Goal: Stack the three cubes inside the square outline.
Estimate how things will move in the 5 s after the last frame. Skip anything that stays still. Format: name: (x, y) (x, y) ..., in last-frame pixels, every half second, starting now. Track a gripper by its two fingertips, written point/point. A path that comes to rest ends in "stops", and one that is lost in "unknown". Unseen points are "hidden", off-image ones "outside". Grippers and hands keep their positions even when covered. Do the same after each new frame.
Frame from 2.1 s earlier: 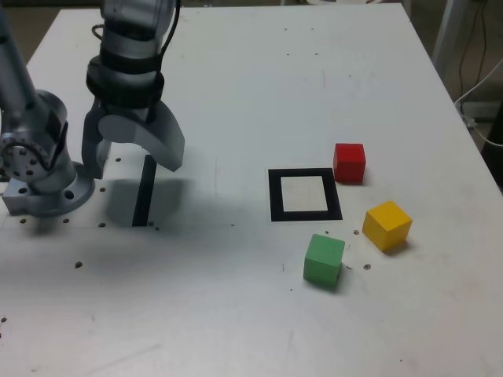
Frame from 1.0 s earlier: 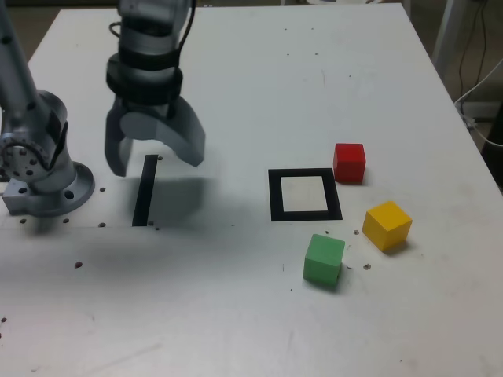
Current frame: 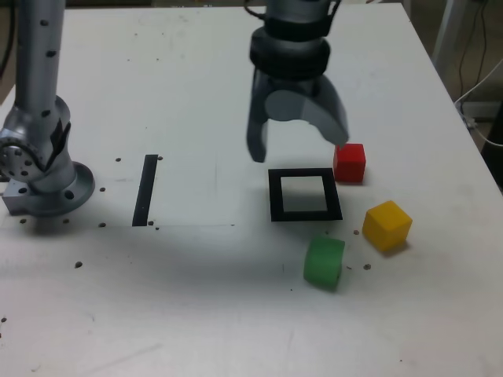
red cube: (349, 163) (349, 163) (349, 163) (349, 163) (346, 162) (331, 161) (312, 169) (304, 175) (305, 179) (306, 183) (306, 184)
gripper: (333, 161)/(262, 151) (365, 167)/(298, 157) (376, 176)/(316, 166) (345, 179)/(327, 176) (345, 180)/(327, 177) (335, 176)/(316, 172) (310, 184)/(291, 180) (303, 198)/(284, 194) (351, 209)/(285, 196) (350, 190)/(283, 178) (384, 152)/(311, 138)

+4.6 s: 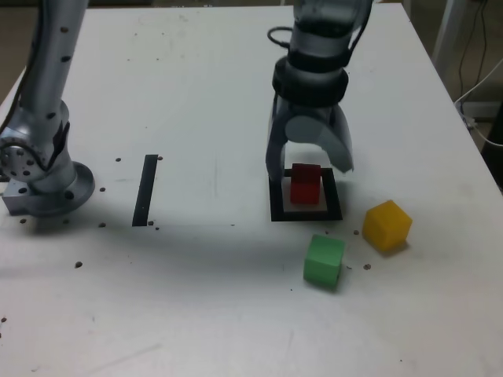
yellow cube: (387, 225) (387, 225) (387, 225) (387, 225) (387, 226) (390, 229) (387, 228) (375, 186) (350, 144) (312, 144) (311, 150)
gripper: (348, 179)/(281, 168) (400, 153)/(324, 137) (441, 200)/(365, 167) (430, 220)/(365, 177) (424, 257)/(370, 216) (393, 245)/(375, 232) (392, 244)/(374, 232) (385, 195)/(366, 185) (346, 159)/(325, 154) (317, 161)/(297, 157) (317, 167)/(297, 164)

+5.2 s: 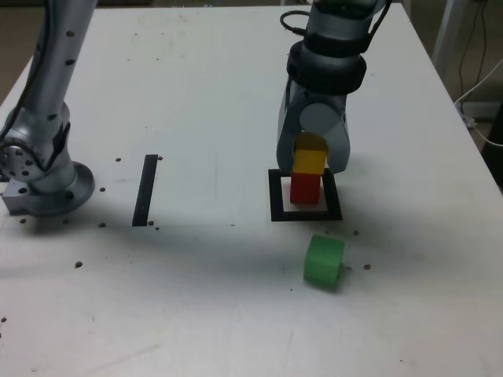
green cube: (324, 260) (324, 260) (324, 260) (324, 260) (324, 260) (324, 260) (324, 260) (324, 260) (321, 260) (314, 249) (311, 192)
gripper: (316, 169)/(296, 166) (316, 175)/(297, 172) (357, 187)/(290, 174) (349, 172)/(281, 160) (355, 147)/(280, 135) (360, 197)/(280, 176) (366, 262)/(289, 234) (342, 294)/(291, 272) (313, 284)/(294, 276) (314, 284)/(295, 276) (310, 218)/(289, 211)

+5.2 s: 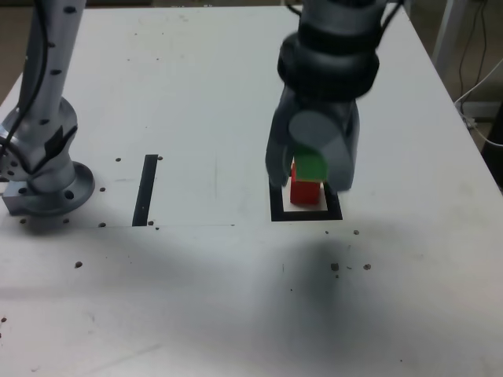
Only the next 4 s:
green cube: (312, 158) (313, 120) (314, 123) (315, 132) (316, 136) stops
gripper: (316, 184)/(295, 178) (317, 140)/(296, 137) (317, 148)/(298, 144) (317, 156)/(298, 152) (346, 165)/(294, 152) (358, 170)/(287, 151) (354, 131)/(279, 117) (255, 125)/(182, 110) (199, 162)/(130, 148)

